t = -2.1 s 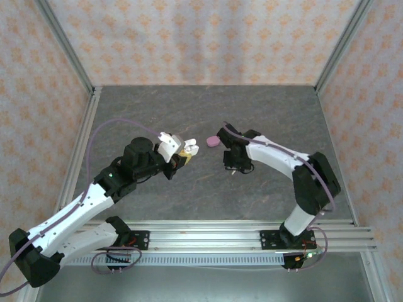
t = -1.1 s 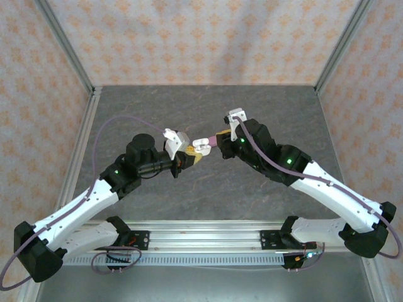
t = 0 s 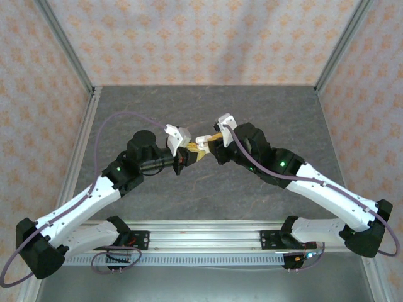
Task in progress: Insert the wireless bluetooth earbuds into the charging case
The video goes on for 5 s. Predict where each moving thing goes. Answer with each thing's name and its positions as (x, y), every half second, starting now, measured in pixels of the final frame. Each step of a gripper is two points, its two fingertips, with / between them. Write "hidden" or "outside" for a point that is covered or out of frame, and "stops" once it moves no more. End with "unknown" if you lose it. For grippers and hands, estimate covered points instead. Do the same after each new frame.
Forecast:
robot's right gripper: (210, 140)/(213, 138) (208, 143)/(213, 140) (206, 145)/(213, 141) (205, 145)/(212, 140) (204, 144)/(212, 140) (203, 141)/(211, 138) (203, 141)/(210, 138) (203, 142)/(211, 139) (203, 142)/(211, 139) (204, 142)/(213, 140) (211, 139)/(221, 137)

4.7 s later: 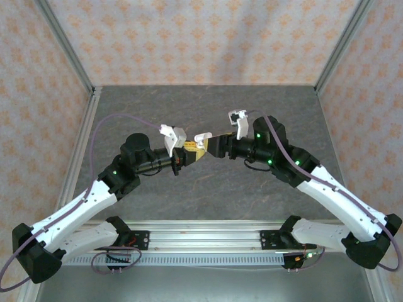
white charging case: (203, 142) (204, 141) (206, 142) (208, 144) (210, 146) (213, 146) (216, 146) (217, 147) (217, 147) (213, 148) (209, 148)
white earbud: hidden (209, 140) (211, 141) (212, 143) (215, 145) (218, 145) (221, 146) (222, 147) (222, 147) hidden hidden
robot's left gripper: (201, 147)/(201, 148) (201, 146)/(201, 147) (203, 150)/(203, 151) (205, 151)/(206, 152) (205, 150)/(206, 151) (208, 152)/(208, 153) (212, 150)/(212, 152) (213, 152)/(213, 153) (212, 151)/(212, 152) (211, 150)/(212, 151) (205, 151)/(205, 152)
robot's right gripper: (205, 142)/(215, 139) (224, 127)/(235, 127) (216, 126)/(220, 130) (209, 129)/(209, 130) (210, 132)/(210, 133) (222, 124)/(224, 127) (212, 133)/(214, 136) (211, 135)/(213, 138) (211, 134)/(214, 137) (217, 138)/(218, 139) (235, 139)/(243, 141)

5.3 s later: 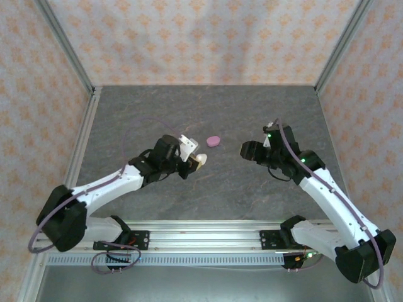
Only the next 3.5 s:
white charging case: (200, 159) (193, 165) (191, 161) stops
robot's left gripper: (198, 162)/(199, 163) (192, 167)/(196, 170) (179, 155)/(190, 162) (135, 139)/(159, 143) (108, 151)/(131, 145) (109, 152)/(132, 147) (116, 144)/(139, 141) (121, 143)/(143, 141)
robot's right gripper: (244, 150)/(258, 154) (265, 152)/(288, 160) (273, 147)/(298, 153) (275, 149)/(300, 154) (285, 143)/(308, 152) (282, 139)/(303, 148) (279, 135)/(300, 143) (279, 135)/(300, 143)

